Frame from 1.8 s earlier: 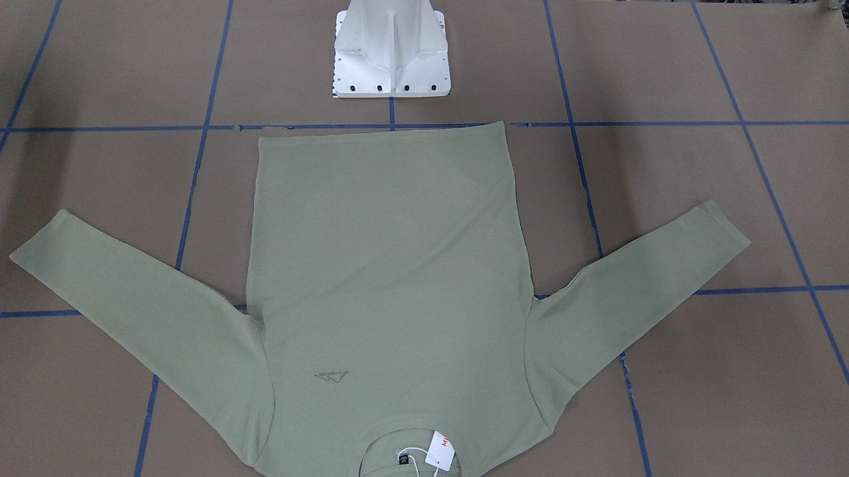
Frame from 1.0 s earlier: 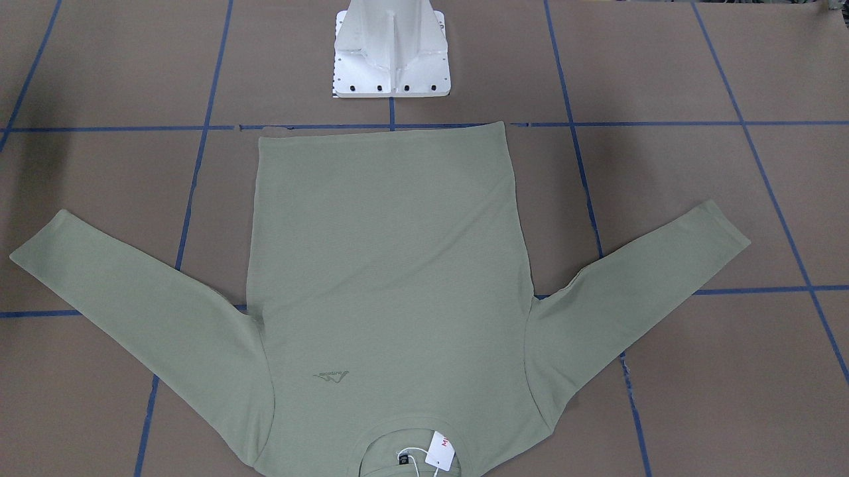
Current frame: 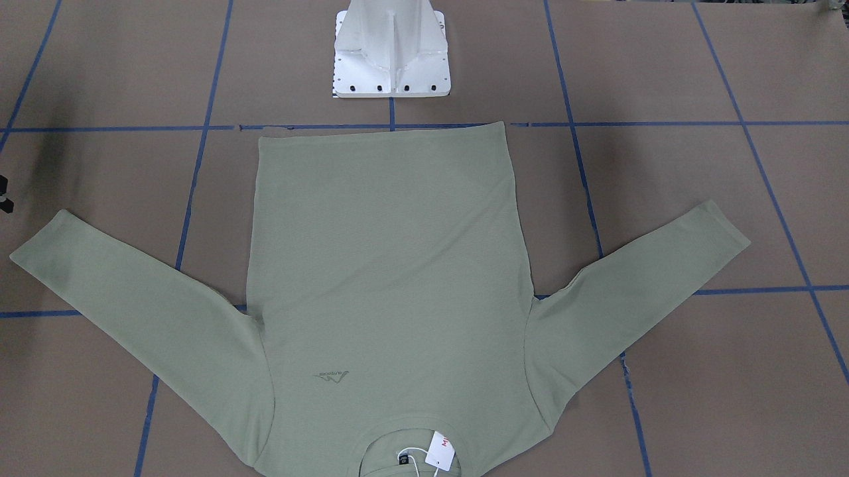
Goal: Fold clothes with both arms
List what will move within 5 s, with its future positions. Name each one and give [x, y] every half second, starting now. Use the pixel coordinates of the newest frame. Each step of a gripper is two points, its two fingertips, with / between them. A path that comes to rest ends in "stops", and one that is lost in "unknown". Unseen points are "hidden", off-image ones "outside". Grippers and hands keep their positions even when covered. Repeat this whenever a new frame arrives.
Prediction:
olive green long-sleeve shirt: [387, 311] [387, 311] [387, 311] [387, 311] [387, 311] [387, 311] [388, 312] [388, 313] [389, 314] [400, 314] [408, 314]
robot's right gripper: [11, 211]/outside [41, 228]/outside [49, 236]/[0, 249] [58, 235]/[11, 247] [61, 235]/[18, 246] [62, 236]/[30, 245] [48, 241]/[46, 242] [37, 243]/[35, 244] [60, 280]/[58, 280] [148, 304]/[145, 305] [289, 320]/[286, 321]

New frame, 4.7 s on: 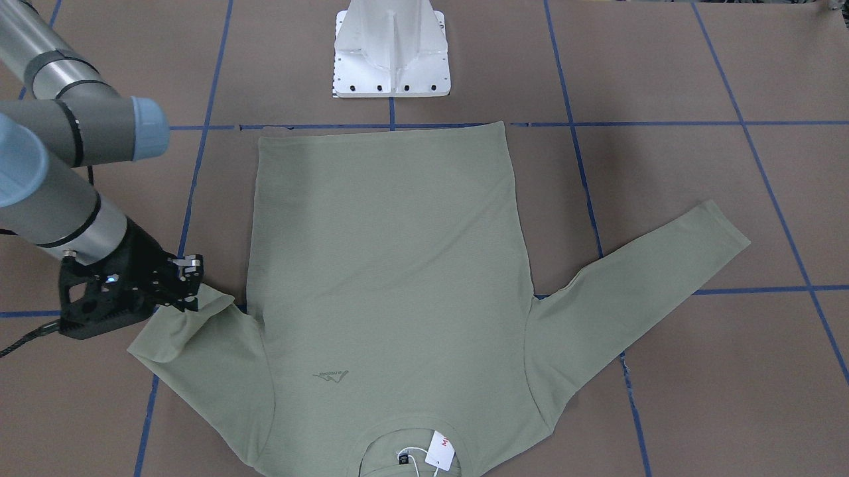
olive green long-sleeve shirt: [403, 314] [411, 314] [416, 311] [420, 308] stops
robot's left gripper: outside outside outside outside outside outside outside outside [834, 239]/[789, 235] [771, 220]/[734, 223] [745, 213]/[710, 220]
robot's right gripper: [192, 308]/[189, 308] [339, 323]/[336, 324] [460, 285]/[458, 286] [482, 260]/[480, 261] [481, 278]/[480, 279] [520, 277]/[509, 283] [547, 261]/[501, 281] [535, 263]/[485, 280] [413, 252]/[356, 258] [239, 250]/[178, 251] [144, 235]/[76, 240]

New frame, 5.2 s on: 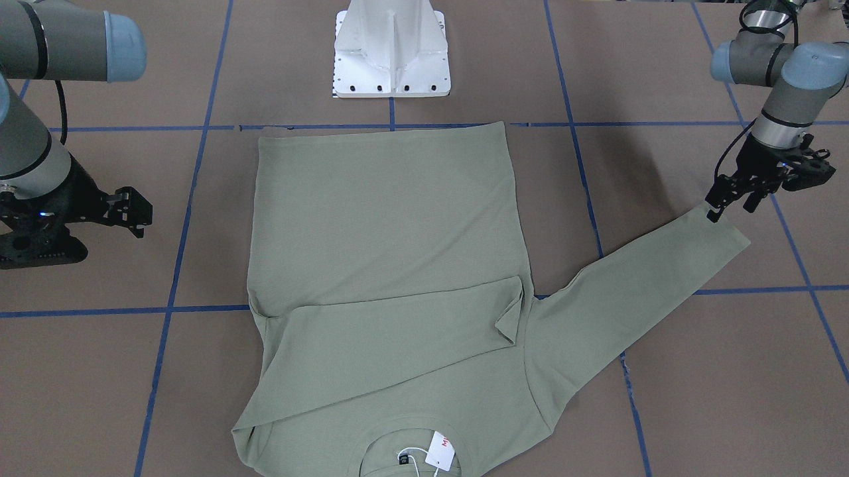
olive green long-sleeve shirt: [422, 307] [422, 307] [422, 307] [422, 307] [420, 308] [417, 309] [411, 310] [401, 310] [395, 309] stops
robot's left gripper: [747, 214]/[712, 223] [746, 220]/[712, 230] [740, 223]/[712, 230] [733, 224]/[715, 229] [716, 222]/[716, 222] [683, 227]/[682, 227] [616, 264]/[615, 264] [488, 285]/[487, 286] [312, 240]/[312, 240] [290, 240]/[289, 240] [266, 232]/[235, 237]
robot's right gripper: [137, 230]/[68, 236] [135, 226]/[66, 233] [135, 222]/[65, 228] [134, 220]/[65, 226] [132, 220]/[63, 226] [119, 215]/[50, 221] [56, 203]/outside [26, 197]/outside [28, 196]/outside stops

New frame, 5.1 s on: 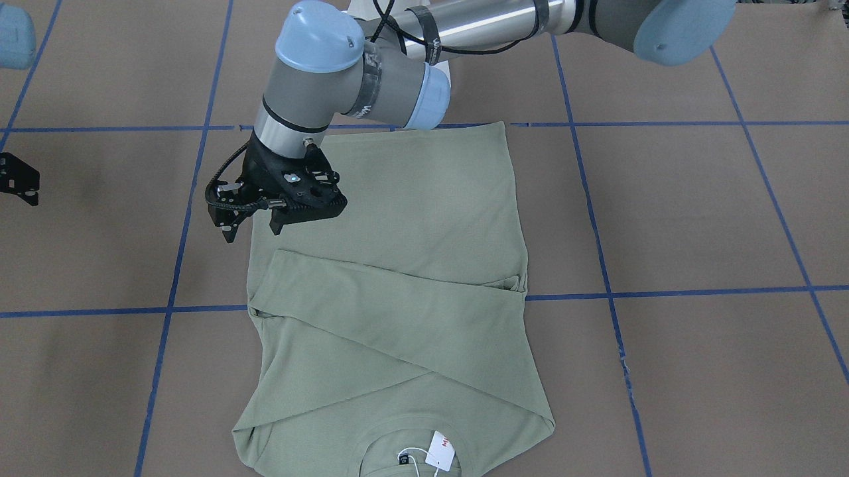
robot's left gripper: [270, 231]/[232, 237] [348, 230]/[294, 232] [458, 214]/[408, 209] [518, 190]/[471, 184] [527, 183]/[480, 176] [528, 182]/[480, 176] [528, 182]/[480, 176] [528, 182]/[480, 175] [528, 182]/[480, 176] [532, 183]/[485, 178] [537, 172]/[494, 170]
robot's right gripper: [34, 201]/outside [55, 205]/outside [152, 209]/[96, 217] [233, 169]/[187, 172] [277, 140]/[234, 142] [290, 143]/[249, 145] [288, 145]/[250, 147] [280, 149]/[253, 149] [275, 148]/[261, 148] [272, 145]/[270, 145] [275, 143]/[274, 143]

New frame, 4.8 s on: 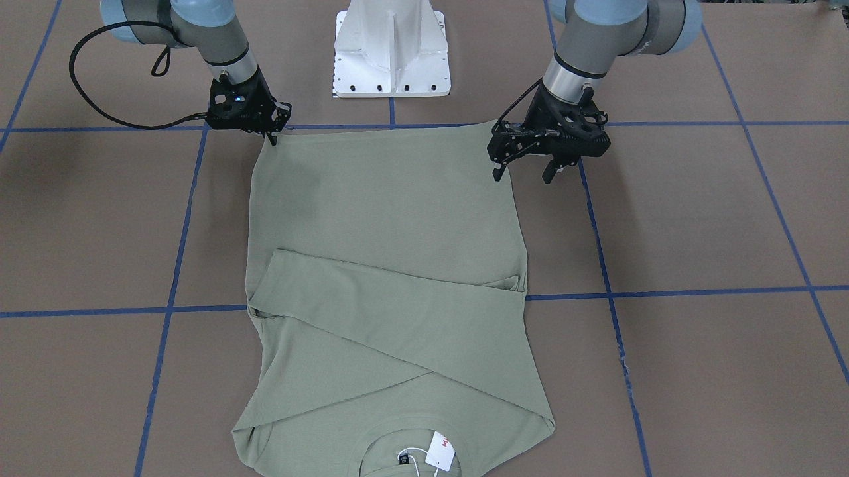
olive green long-sleeve shirt: [391, 307] [391, 307] [391, 307] [391, 307] [391, 307] [391, 306] [388, 281] [386, 257] [383, 236] [384, 241] [388, 268]
robot's left gripper: [542, 182]/[496, 179] [518, 151]/[479, 153] [510, 132]/[473, 139] [509, 129]/[474, 136] [507, 130]/[476, 137] [496, 133]/[483, 135] [486, 125]/[485, 126] [485, 89]/[484, 89] [480, 42]/[478, 42] [490, 82]/[488, 82] [525, 144]/[523, 144]
robot's right gripper: [274, 144]/[273, 144] [276, 144]/[274, 144] [275, 145]/[274, 145] [275, 146]/[273, 146] [274, 147]/[272, 147] [272, 148]/[270, 149] [270, 146]/[269, 146] [254, 106]/[253, 106] [247, 65]/[245, 65] [249, 108]/[247, 108] [258, 194]/[256, 194]

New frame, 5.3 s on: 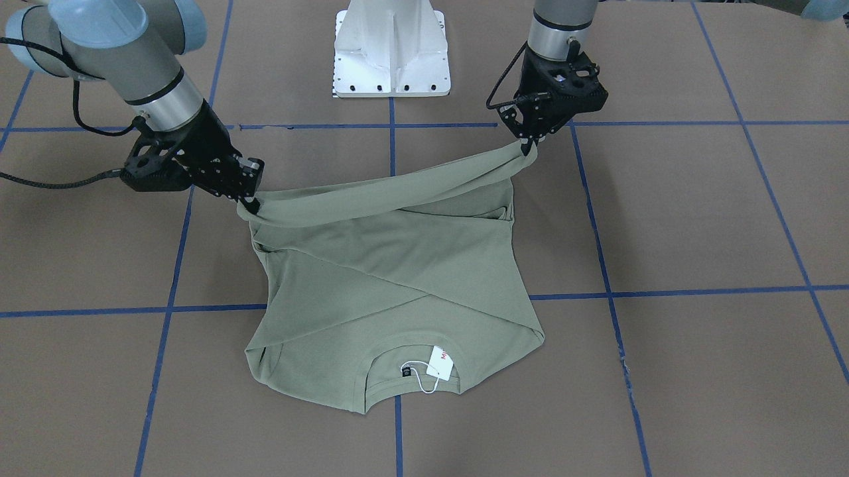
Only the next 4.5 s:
robot's left gripper: [528, 173]/[526, 173] [534, 225]/[532, 225] [542, 294]/[541, 295] [549, 319]/[547, 319] [545, 321]/[543, 322] [543, 321]/[541, 322] [544, 322]/[540, 323] [568, 315]/[525, 325] [574, 299]/[527, 308] [572, 287]/[525, 295]
robot's right gripper: [253, 245]/[251, 245] [254, 301]/[252, 300] [258, 336]/[256, 335] [258, 346]/[256, 345] [252, 354]/[250, 354] [258, 357]/[256, 356] [267, 353]/[259, 350] [283, 342]/[240, 331] [285, 272]/[239, 265] [276, 243]/[232, 237]

